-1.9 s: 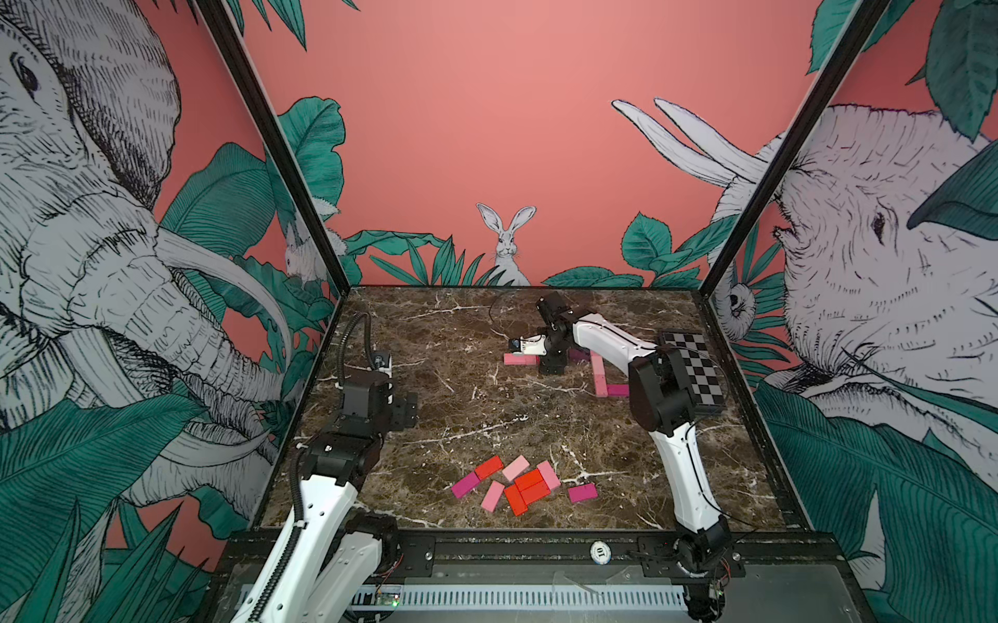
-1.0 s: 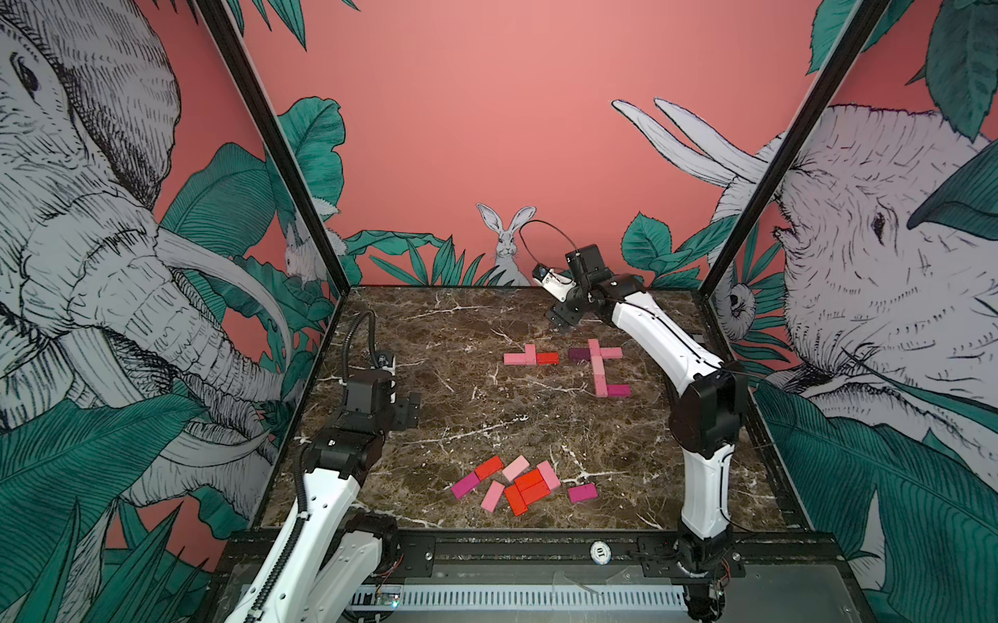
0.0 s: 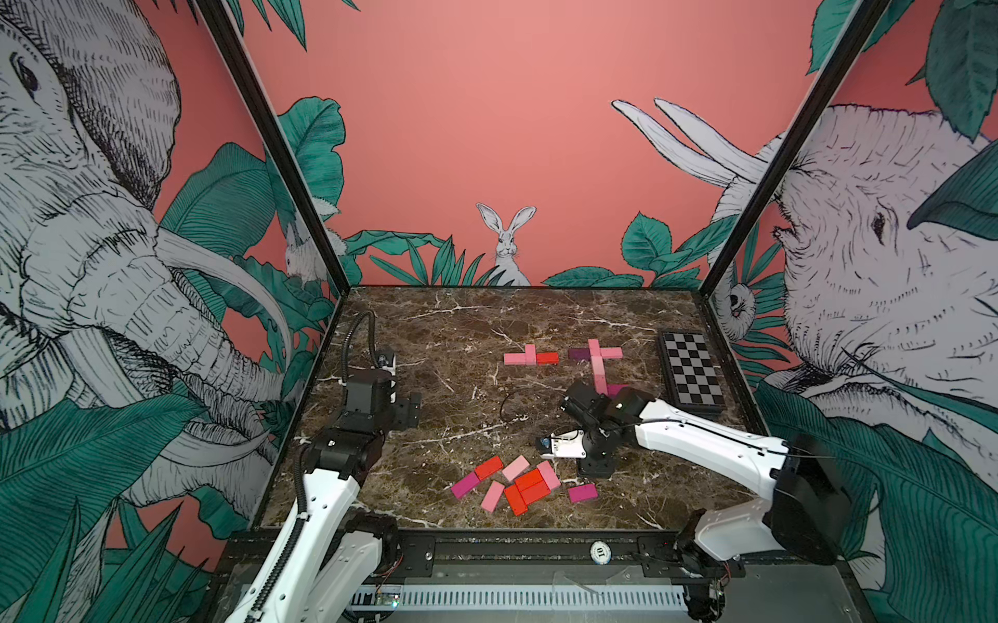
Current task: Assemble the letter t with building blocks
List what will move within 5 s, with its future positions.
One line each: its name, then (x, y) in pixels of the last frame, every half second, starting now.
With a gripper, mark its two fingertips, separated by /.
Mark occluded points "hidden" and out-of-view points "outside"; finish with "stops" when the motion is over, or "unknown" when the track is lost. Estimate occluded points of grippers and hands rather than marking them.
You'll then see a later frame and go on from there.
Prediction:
magenta block: (583, 492) (583, 492) (582, 492) hidden hidden hidden hidden hidden (528, 386) stops
right gripper: (588, 475)/(586, 453) (585, 494)/(581, 472) (584, 500)/(580, 483) (578, 490)/(577, 474) (559, 443)/(566, 431) (533, 399)/(546, 392) (515, 380)/(529, 375) (516, 383)/(531, 379) (520, 385)/(535, 382) stops

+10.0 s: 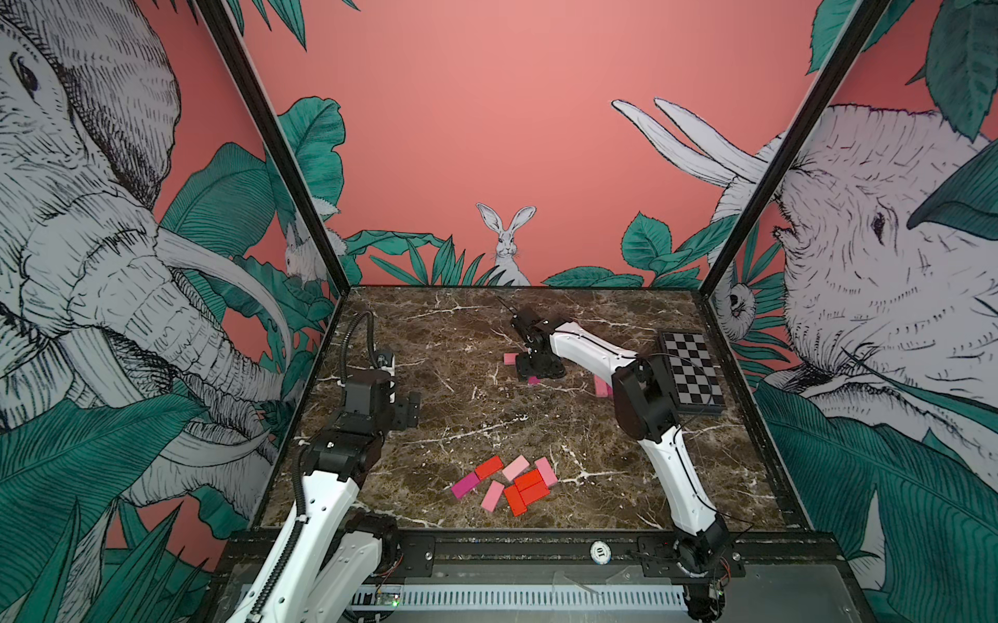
pink block: (546, 472) (546, 472) (546, 472) (546, 472) (545, 467) (543, 444) (541, 421) (540, 402) stops
right gripper: (521, 377)/(547, 375) (540, 399)/(563, 391) (546, 452)/(567, 442) (545, 473)/(564, 463) (539, 469)/(556, 460) (536, 445)/(552, 439) (533, 420)/(549, 417) (533, 400)/(548, 398) stops

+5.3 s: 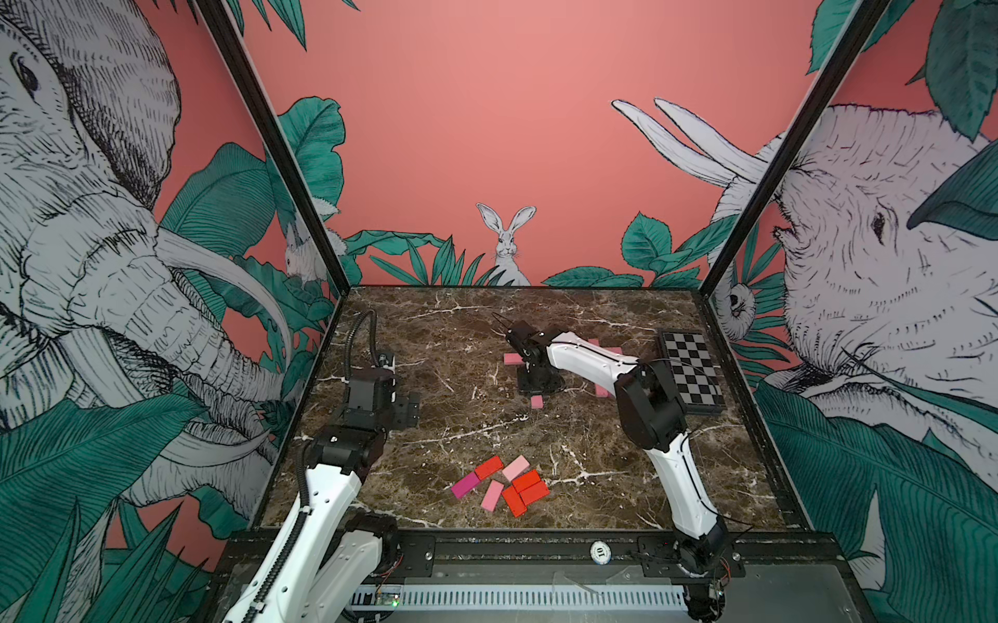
right gripper: (529, 396)/(544, 394) (528, 394)/(543, 392) (527, 392)/(543, 391) (526, 392)/(544, 391) (521, 391)/(547, 389) (527, 395)/(550, 387) (540, 435)/(558, 441) (530, 463)/(552, 466) (508, 465)/(532, 469) (502, 464)/(521, 469) (500, 463)/(518, 466)

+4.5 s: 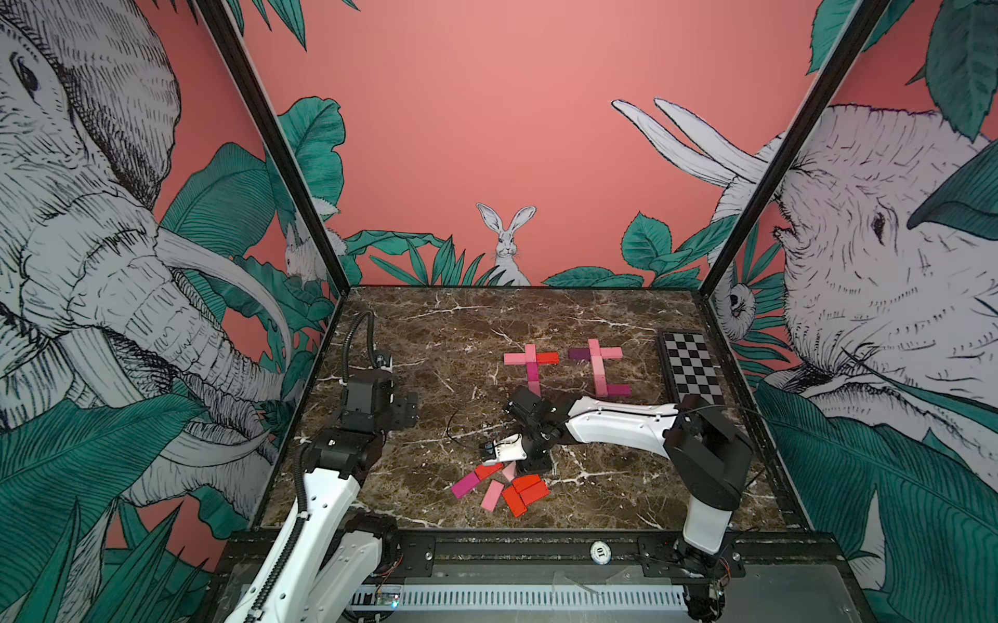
light pink block: (510, 469) (508, 464) (503, 456) (525, 429) (541, 406) (551, 390) stops
right gripper: (502, 464)/(521, 469) (500, 463)/(517, 465) (496, 456)/(513, 458) (517, 431)/(534, 432) (534, 407)/(551, 408) (543, 391)/(560, 391) stops

